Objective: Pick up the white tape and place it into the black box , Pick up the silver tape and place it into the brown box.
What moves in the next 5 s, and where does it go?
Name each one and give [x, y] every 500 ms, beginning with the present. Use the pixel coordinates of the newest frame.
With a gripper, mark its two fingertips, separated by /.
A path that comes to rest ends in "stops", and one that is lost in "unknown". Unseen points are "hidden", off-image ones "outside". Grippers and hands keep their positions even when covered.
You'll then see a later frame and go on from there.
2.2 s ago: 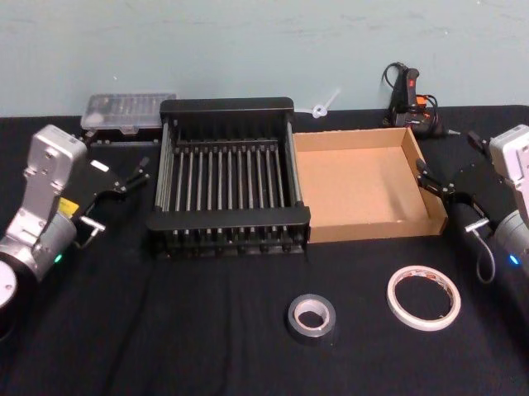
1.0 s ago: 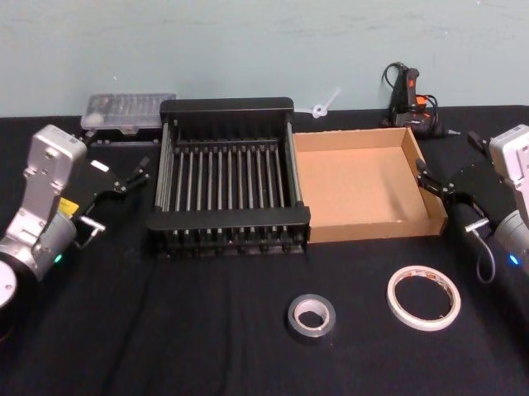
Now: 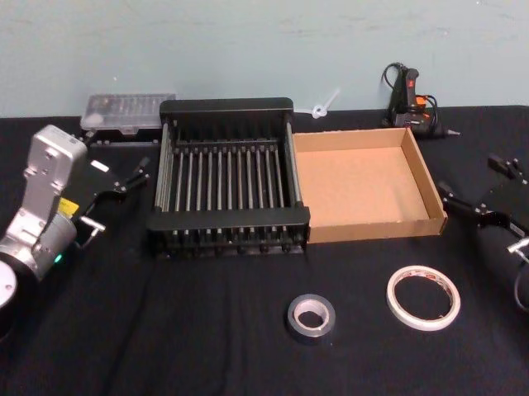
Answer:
robot's right gripper: [441, 184]/[488, 160] [441, 227]/[484, 205] [435, 259]/[476, 237] [430, 277]/[468, 254] [427, 285]/[465, 262] [425, 289]/[463, 266] [424, 289]/[462, 266] [424, 289]/[462, 266] [430, 285]/[455, 269] [441, 280]/[448, 275] [444, 279]/[447, 277]

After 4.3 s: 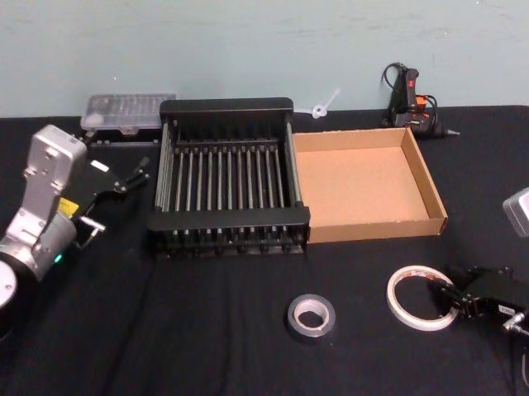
white tape roll: [423, 299] [424, 298] [425, 297] [425, 287] [421, 244] [400, 211] [373, 182] [335, 170] [294, 164] [271, 164] [256, 171]
robot's right gripper: [436, 282]/[450, 273] [444, 279]/[447, 277] [444, 279]/[447, 277] [444, 269]/[448, 266] [442, 223]/[446, 221] [425, 186]/[429, 184] [394, 160]/[399, 158] [350, 144]/[354, 142] [311, 140]/[315, 137] [273, 142]/[276, 140] [272, 142]/[275, 139]

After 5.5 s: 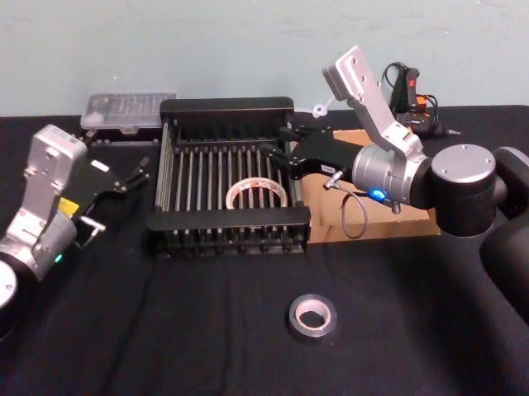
robot's right gripper: [265, 146]/[280, 134] [257, 153]/[288, 128] [256, 154]/[290, 127] [276, 153]/[313, 128] [314, 194]/[350, 164] [327, 245]/[360, 213] [315, 286]/[345, 252] [308, 304]/[336, 268] [306, 313]/[333, 276] stops

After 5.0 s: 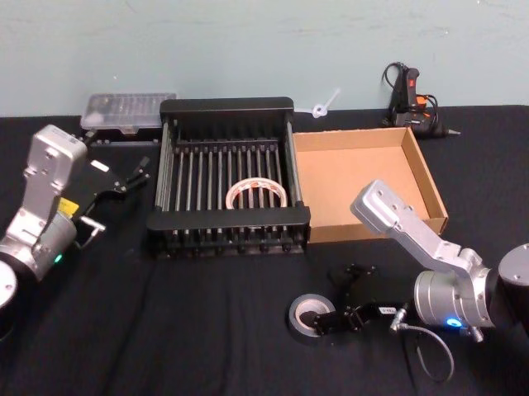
silver tape roll: [312, 318] [312, 318] [317, 315] [317, 315] [318, 310] [344, 239] [368, 196] [378, 183] [379, 185] [378, 193] [378, 200]
robot's right gripper: [305, 316]/[332, 279] [309, 309]/[327, 284] [317, 301]/[323, 292] [318, 299]/[323, 293] [319, 293]/[324, 287] [350, 224]/[356, 219] [379, 176]/[386, 173] [387, 171]/[394, 169] [387, 171]/[394, 168] [381, 173]/[398, 166] [371, 176]/[407, 163]

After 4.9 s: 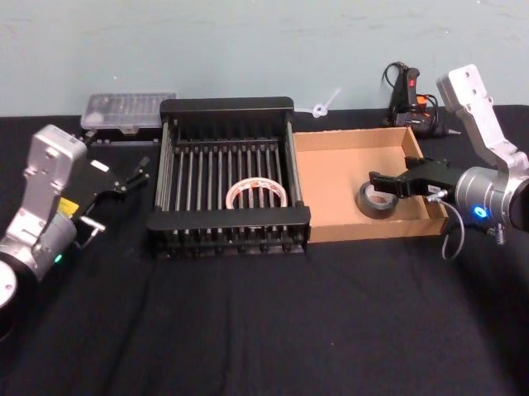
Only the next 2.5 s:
robot's right gripper: [373, 176]/[405, 163] [370, 177]/[409, 162] [397, 141]/[443, 124] [435, 134]/[487, 121] [441, 137]/[493, 126] [441, 137]/[493, 126]

